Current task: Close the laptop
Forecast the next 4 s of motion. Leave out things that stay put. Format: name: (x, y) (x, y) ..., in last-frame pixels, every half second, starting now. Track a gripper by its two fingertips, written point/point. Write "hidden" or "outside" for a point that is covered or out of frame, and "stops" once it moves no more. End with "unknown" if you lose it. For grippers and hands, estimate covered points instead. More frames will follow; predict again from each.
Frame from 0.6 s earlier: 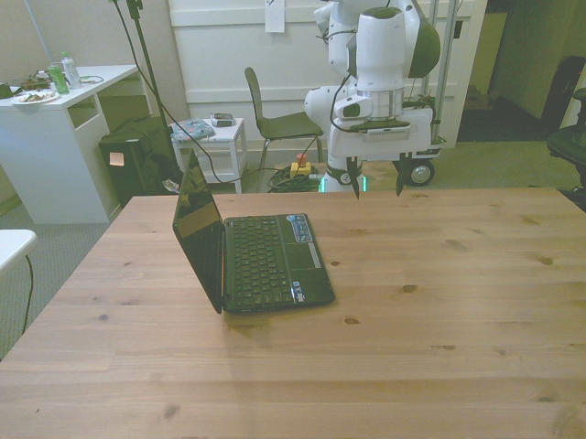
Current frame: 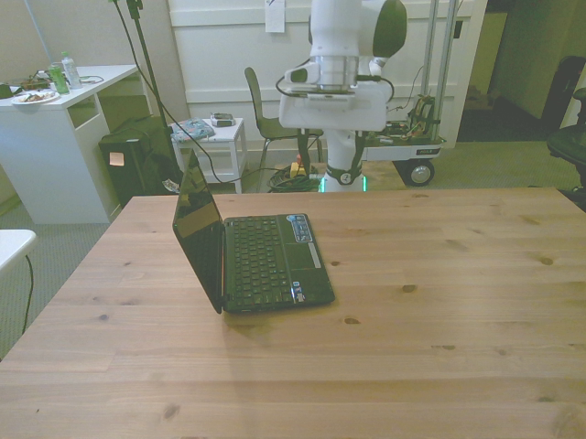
black laptop: (249, 251) (249, 251) (249, 251) (249, 251) (249, 251) (249, 251) (253, 251) (270, 252) (275, 259)
gripper: (317, 171)/(356, 173) (231, 124)/(271, 126) (166, 121)/(196, 124) (128, 145)/(153, 147) (136, 176)/(166, 178) (157, 184)/(172, 184) (195, 190)/(197, 190) (281, 226)/(281, 226) (303, 241)/(303, 241)

